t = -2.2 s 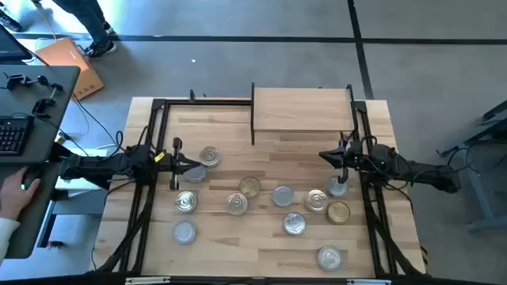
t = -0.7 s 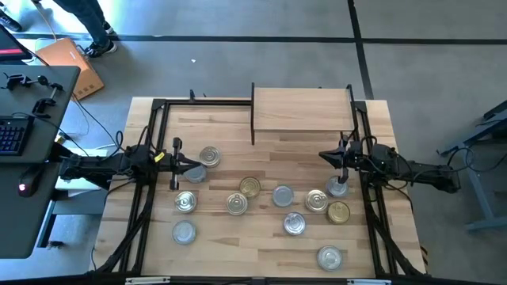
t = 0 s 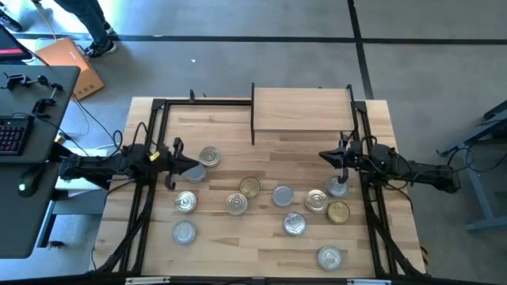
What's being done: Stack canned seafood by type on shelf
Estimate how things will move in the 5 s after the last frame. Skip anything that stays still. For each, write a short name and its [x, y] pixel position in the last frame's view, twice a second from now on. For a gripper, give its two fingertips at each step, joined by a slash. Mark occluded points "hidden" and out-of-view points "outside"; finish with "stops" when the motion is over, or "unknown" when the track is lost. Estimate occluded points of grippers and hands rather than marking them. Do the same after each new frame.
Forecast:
robot's left gripper: [199, 163]/[199, 164] [206, 173]/[206, 173] [216, 171]/[216, 172] [217, 179]/[217, 179] [220, 184]/[220, 184] [223, 205]/[223, 205] [233, 209]/[231, 217] [234, 209]/[231, 215] [235, 212]/[235, 212] [240, 218]/[240, 218] [241, 216]/[241, 216]
robot's right gripper: [319, 154]/[319, 154] [319, 154]/[319, 154] [319, 154]/[319, 154] [319, 153]/[319, 153] [325, 161]/[325, 161] [286, 179]/[286, 179] [274, 182]/[274, 182] [274, 183]/[274, 183] [274, 184]/[274, 184] [275, 184]/[275, 184] [276, 192]/[276, 192]

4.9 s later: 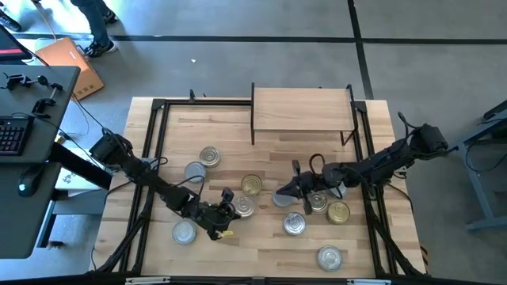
silver ridged can: [243, 206] [248, 197] [259, 175] [271, 140] [271, 113] [267, 103] [265, 100] stops
robot's left gripper: [241, 216]/[241, 216] [244, 209]/[244, 209] [258, 187]/[258, 187] [271, 147]/[271, 147] [273, 120]/[273, 120] [266, 109]/[266, 109] [265, 101]/[265, 107] [267, 101]/[267, 108] [265, 98]/[265, 105] [261, 118]/[260, 125] [248, 185]/[247, 186]
robot's right gripper: [276, 193]/[276, 193] [276, 192]/[276, 191] [281, 201]/[281, 200] [283, 204]/[283, 203] [283, 201]/[283, 200] [283, 201]/[283, 200] [283, 201]/[283, 200] [283, 201]/[283, 200] [283, 201]/[283, 200] [283, 205]/[283, 204] [284, 204]/[283, 195]

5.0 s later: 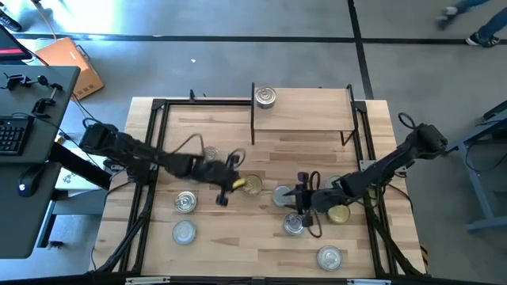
grey-lidded can: [283, 196] [283, 196] [283, 196] [282, 188] [281, 188] [280, 186] [278, 185] [275, 189] stops
shiny silver pull-tab can: [294, 223] [294, 223] [294, 223] [295, 224] [295, 230] stops
robot's left gripper: [248, 185]/[247, 186] [256, 207]/[256, 207] [274, 204]/[274, 204] [270, 180]/[270, 180] [268, 190]/[268, 190] [264, 192]/[264, 192] [259, 193]/[259, 193] [254, 190]/[254, 190] [263, 201]/[262, 203] [272, 190]/[268, 200] [273, 188]/[272, 193]
robot's right gripper: [284, 204]/[283, 195] [293, 183]/[298, 172] [294, 188]/[298, 179] [290, 206]/[293, 196] [285, 207]/[284, 196] [279, 197]/[278, 192] [278, 195]/[278, 195] [273, 197]/[273, 197] stops

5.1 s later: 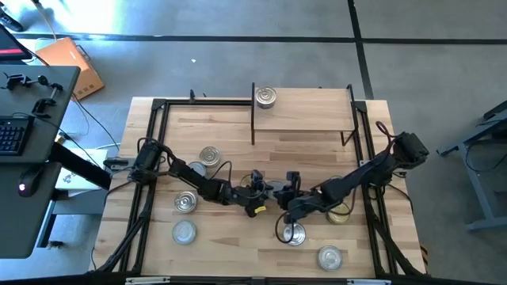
grey-lidded can: [275, 190] [274, 188] [277, 186] [287, 159] [297, 120] [300, 106] [301, 103] [304, 97] stops
robot's left gripper: [273, 188]/[272, 193] [273, 188]/[272, 193] [271, 185]/[270, 193] [255, 176]/[256, 185] [241, 174]/[244, 183] [241, 174]/[243, 183] [241, 174]/[243, 183] [241, 174]/[243, 183] [241, 175]/[243, 184] [241, 177]/[243, 186] [247, 185]/[248, 195]
robot's right gripper: [274, 195]/[274, 193] [278, 200]/[277, 186] [277, 194]/[277, 188] [287, 169]/[289, 163] [299, 118]/[301, 113] [298, 116]/[301, 107] [299, 115]/[303, 104] [302, 108]/[306, 97] [302, 109]/[306, 98] [280, 143]/[282, 133] [268, 192]/[270, 184]

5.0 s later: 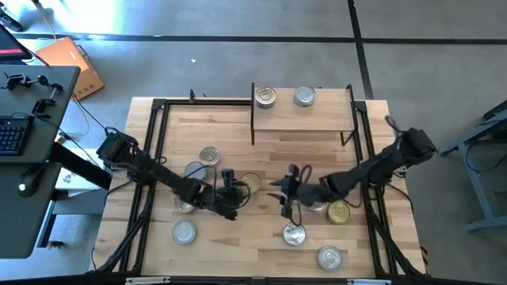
gold can: [250, 183] [253, 187] [247, 193] [224, 190] [236, 190] [255, 196] [252, 194] [242, 189] [235, 185] [239, 187] [245, 190]
robot's left gripper: [247, 185]/[248, 195] [257, 191]/[257, 200] [245, 202]/[244, 204] [231, 199]/[230, 202] [246, 198]/[246, 202] [236, 204]/[236, 207] [259, 202]/[258, 204] [235, 187]/[235, 189] [243, 191]/[243, 197] [241, 193]/[241, 200] [245, 205]/[245, 205]
robot's right gripper: [268, 192]/[270, 184] [274, 192]/[277, 185] [272, 188]/[275, 181] [272, 187]/[275, 180] [272, 187]/[275, 180] [272, 187]/[275, 180] [272, 187]/[275, 180] [272, 187]/[276, 180] [273, 187]/[276, 180] [272, 188]/[276, 181] [272, 216]/[272, 206]

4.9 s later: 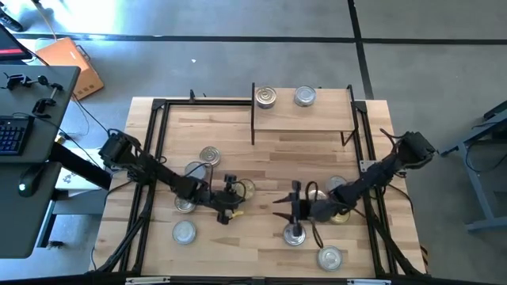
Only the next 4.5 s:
gold can: [245, 189] [247, 195] [249, 199] [250, 199] [251, 199] [253, 199] [272, 179] [302, 147] [323, 123] [330, 111]
robot's left gripper: [244, 201]/[244, 201] [246, 210]/[246, 210] [248, 209]/[248, 209] [250, 209]/[250, 209] [250, 209]/[250, 209] [250, 208]/[250, 208] [245, 195]/[245, 199] stops
robot's right gripper: [273, 213]/[272, 204] [268, 214]/[267, 204] [261, 218]/[258, 205] [255, 213]/[252, 202] [256, 212]/[252, 201] [255, 210]/[254, 205] [265, 203]/[265, 197] [300, 156]/[303, 150] [321, 129]/[324, 123] [326, 120]/[329, 112]

